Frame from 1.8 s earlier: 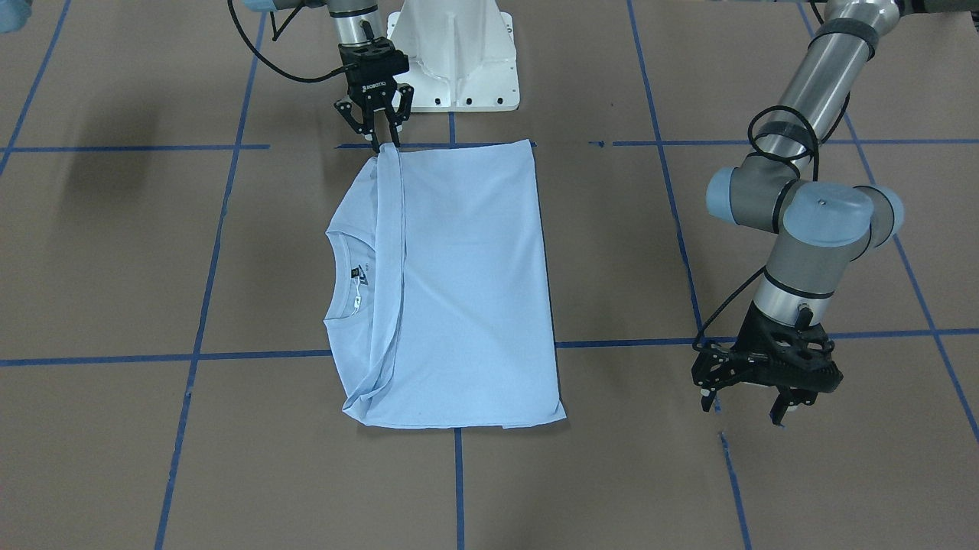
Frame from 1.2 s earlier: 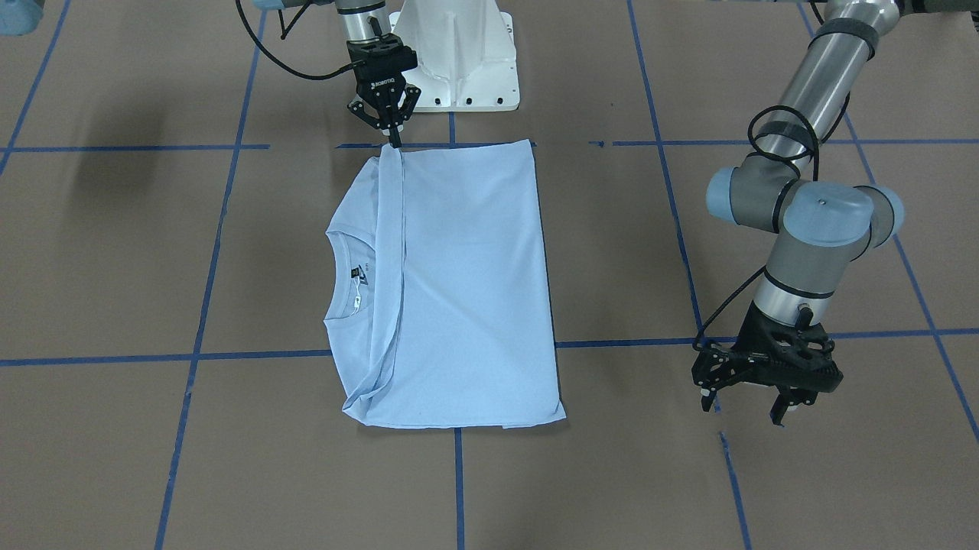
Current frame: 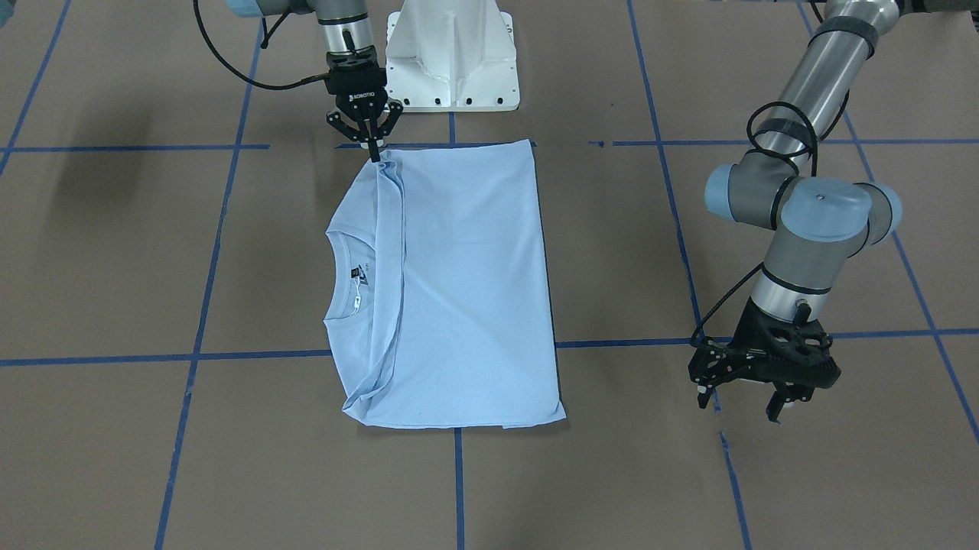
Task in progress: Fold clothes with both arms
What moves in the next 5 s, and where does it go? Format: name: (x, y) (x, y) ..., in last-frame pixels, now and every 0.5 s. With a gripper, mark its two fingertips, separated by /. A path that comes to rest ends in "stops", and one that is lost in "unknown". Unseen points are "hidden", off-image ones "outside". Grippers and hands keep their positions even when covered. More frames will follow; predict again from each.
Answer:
robot's left gripper: (767, 418)/(703, 405) (763, 416)/(700, 404) (760, 415)/(697, 403) (755, 413)/(693, 400) (713, 374)/(656, 361) (619, 238)/(569, 226) (558, 174)/(516, 172) (531, 159)/(513, 159) (523, 149)/(504, 149) stops
robot's right gripper: (377, 162)/(376, 162) (342, 156)/(341, 156) (345, 147)/(345, 147) (357, 146)/(338, 146) (377, 140)/(333, 146) (365, 158)/(321, 163) (348, 182)/(304, 184) (344, 188)/(301, 189) stops

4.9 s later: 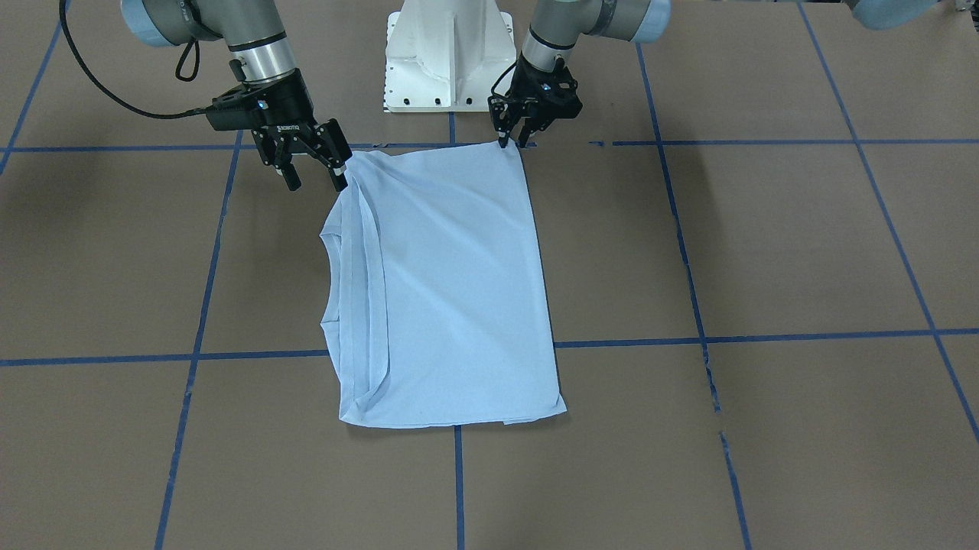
robot's right gripper: (342, 191)/(299, 191) (342, 192)/(299, 191) (342, 191)/(299, 191) (342, 192)/(299, 191) (352, 190)/(312, 187) (397, 175)/(354, 167) (395, 164)/(357, 148) (396, 166)/(366, 148) (399, 173)/(370, 154) (401, 175)/(373, 156) (400, 177)/(378, 162)

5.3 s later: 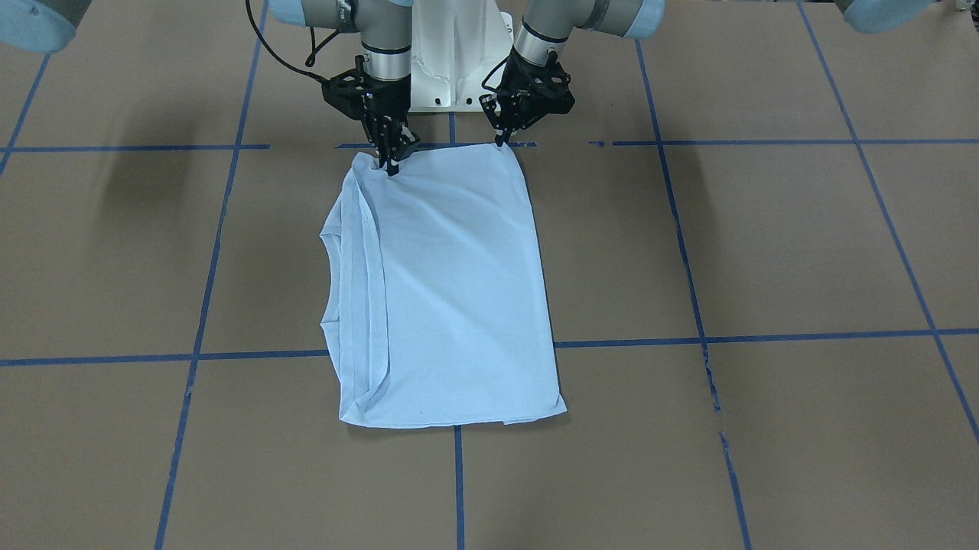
light blue T-shirt: (441, 286) (441, 284) (443, 280) (448, 244) (454, 209) (453, 221) (451, 239) (450, 256) (448, 262) (442, 267) (442, 267)
robot's left gripper: (500, 146)/(499, 146) (499, 144)/(498, 144) (497, 125)/(496, 125) (507, 63)/(505, 62) (516, 60)/(515, 60) (518, 122)/(517, 122) (522, 202)/(521, 202) (521, 267)/(519, 267) (519, 282)/(518, 282) (530, 294)/(529, 294) (554, 303)/(524, 299)
robot's right gripper: (395, 176)/(385, 169) (390, 178)/(389, 177) (394, 161)/(393, 160) (382, 91)/(381, 90) (375, 82)/(373, 81) (386, 135)/(385, 135) (384, 189)/(382, 188) (378, 247)/(377, 246) (385, 291)/(383, 290) (378, 302)/(377, 301) (400, 302)/(370, 288)

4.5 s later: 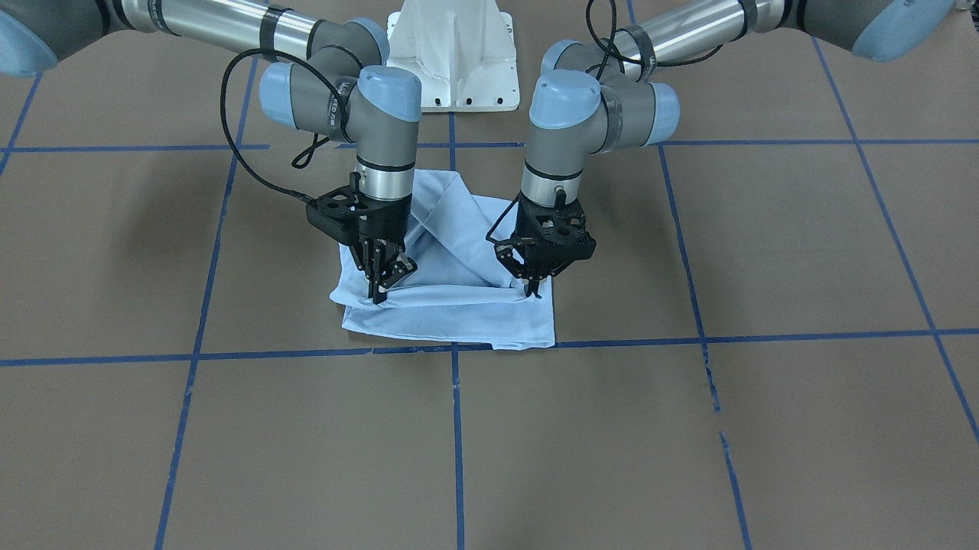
robot's left gripper: (530, 294)/(529, 294) (557, 303)/(524, 298) (586, 301)/(531, 289) (543, 249)/(492, 240) (497, 204)/(463, 200) (481, 184)/(452, 181) (474, 179)/(449, 176) (470, 179)/(446, 177) (467, 178)/(446, 177) stops
robot's right gripper: (378, 302)/(377, 301) (402, 301)/(370, 287) (428, 253)/(376, 241) (400, 251)/(342, 247) (367, 266)/(307, 266) (361, 269)/(300, 268) stops

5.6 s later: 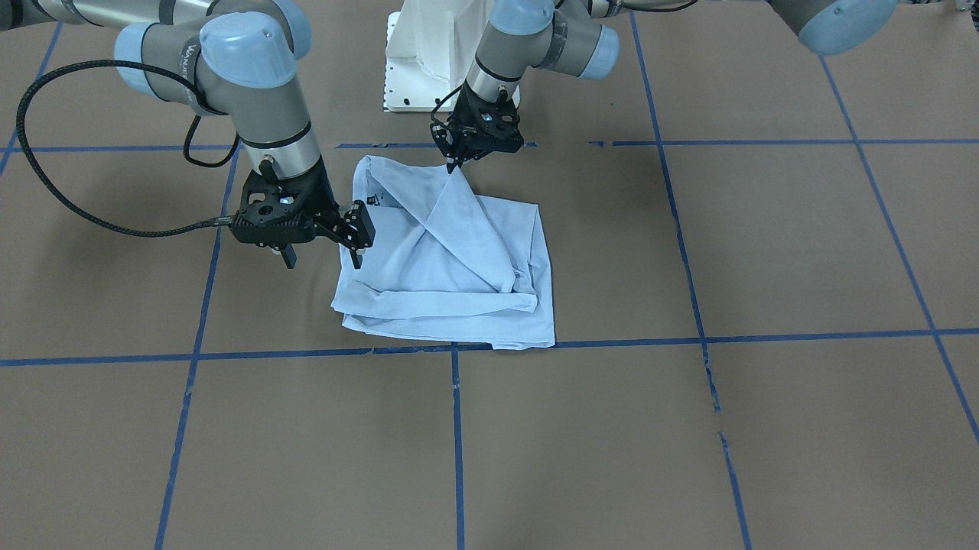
light blue T-shirt: (442, 263) (442, 265) (442, 270) (443, 276) (444, 282) (444, 283) (444, 283) (444, 283) (444, 284) (445, 290) (446, 296)
robot's left gripper: (452, 173)/(450, 173) (440, 180)/(439, 180) (420, 229)/(418, 229) (393, 298)/(391, 298) (387, 325)/(384, 325) (438, 327)/(387, 325) (506, 326)/(449, 320) (515, 310)/(469, 305) (488, 282)/(457, 278) (478, 286)/(478, 286) (512, 323)/(511, 323)
robot's right gripper: (357, 266)/(296, 266) (348, 270)/(287, 269) (323, 279)/(260, 280) stops

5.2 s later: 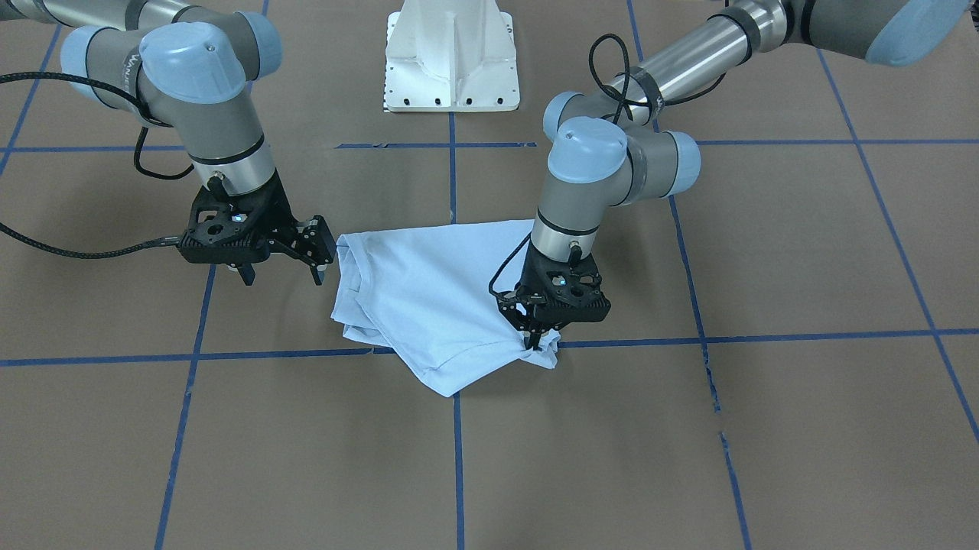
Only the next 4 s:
robot's left gripper: (529, 346)/(528, 346) (534, 358)/(514, 358) (568, 304)/(507, 294) (709, 234)/(636, 217) (941, 209)/(850, 189) outside/(944, 166) outside/(957, 148) outside/(944, 141) outside/(939, 150)
robot's right gripper: (319, 281)/(255, 282) (319, 281)/(255, 282) (283, 287)/(216, 288) (88, 290)/(2, 299) outside outside outside outside outside

